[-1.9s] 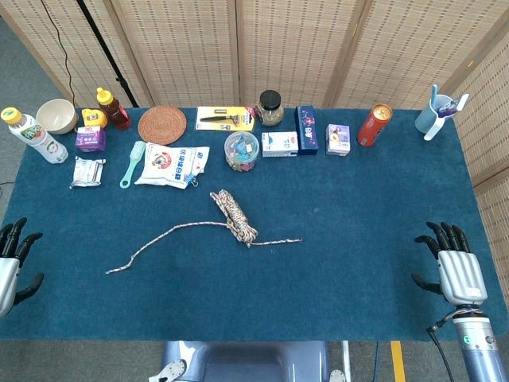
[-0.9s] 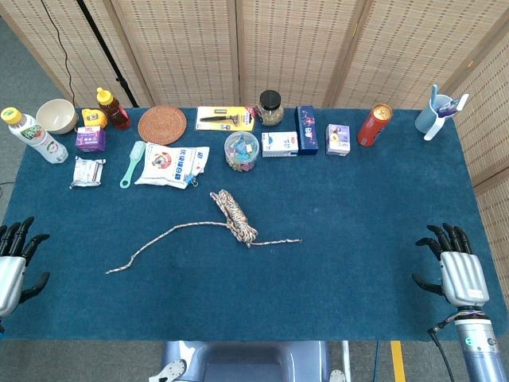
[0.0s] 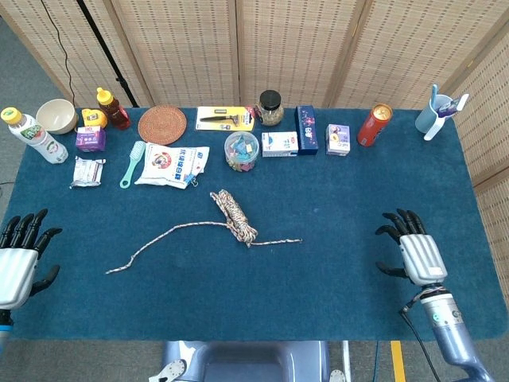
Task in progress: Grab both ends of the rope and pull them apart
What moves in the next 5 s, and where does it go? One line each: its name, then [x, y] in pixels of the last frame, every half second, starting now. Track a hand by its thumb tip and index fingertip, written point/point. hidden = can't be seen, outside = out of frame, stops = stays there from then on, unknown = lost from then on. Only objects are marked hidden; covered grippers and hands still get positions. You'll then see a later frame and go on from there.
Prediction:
left robot hand: [58, 267]/[61, 230] [58, 260]/[61, 224] [55, 257]/[58, 221] [51, 256]/[55, 219] [48, 256]/[51, 219] [44, 256]/[47, 219] [43, 256]/[45, 219] [41, 257]/[43, 219] [39, 257]/[41, 219] [38, 256]/[39, 219] [42, 256]/[45, 219]
right robot hand: [377, 263]/[376, 233] [330, 255]/[326, 235] [312, 249]/[309, 236] [301, 245]/[298, 236] [300, 244]/[298, 236] [299, 243]/[297, 236] [297, 243]/[296, 236] stops

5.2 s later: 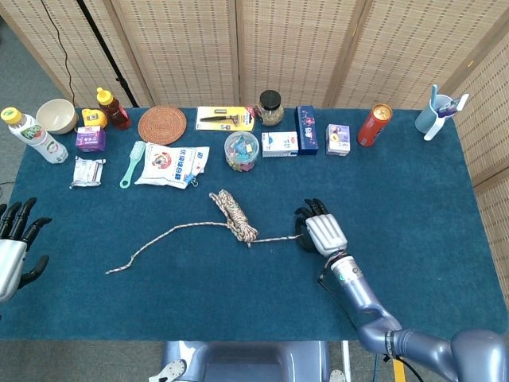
left robot hand: [47, 256]/[51, 220] [81, 257]/[95, 227] [98, 261]/[112, 239] [114, 265]/[128, 247] [129, 264]/[140, 249] [135, 260]/[145, 247] [141, 258]/[149, 247] [153, 253]/[159, 247] stops
right robot hand: [299, 238]/[297, 233] [304, 239]/[302, 233] [306, 241]/[304, 235] [307, 242]/[304, 236] [308, 242]/[306, 236] [309, 242]/[306, 236] [310, 242]/[308, 236] stops

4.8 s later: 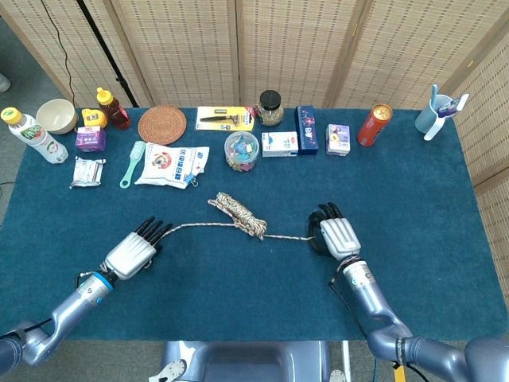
left robot hand: [156, 251]/[161, 247] [156, 251]/[160, 248] [154, 251]/[158, 248] [150, 249]/[154, 245] [143, 241]/[146, 237] [134, 233]/[137, 228] [122, 225]/[126, 220] [104, 219]/[107, 213] [89, 217]/[92, 210] [66, 214]/[68, 207] [50, 211]/[52, 205]
right robot hand: [312, 241]/[310, 236] [312, 240]/[311, 235] [312, 240]/[310, 235] [312, 240]/[309, 234] [318, 236]/[316, 231] [328, 232]/[326, 226] [339, 227]/[338, 222] [356, 222]/[355, 217] [369, 220]/[369, 215] [387, 219]/[386, 213] [398, 218]/[397, 212]

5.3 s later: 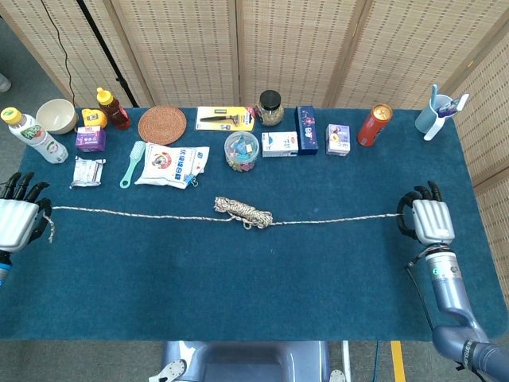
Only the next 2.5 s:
left robot hand: [47, 210]/[49, 204] [91, 212]/[93, 206] [132, 218]/[139, 206] [137, 235]/[158, 196] [93, 242]/[105, 195] [43, 260]/[44, 218]
right robot hand: [399, 217]/[398, 212] [370, 216]/[370, 211] [339, 217]/[336, 209] [321, 224]/[315, 195] [344, 226]/[342, 194] [375, 237]/[374, 216]

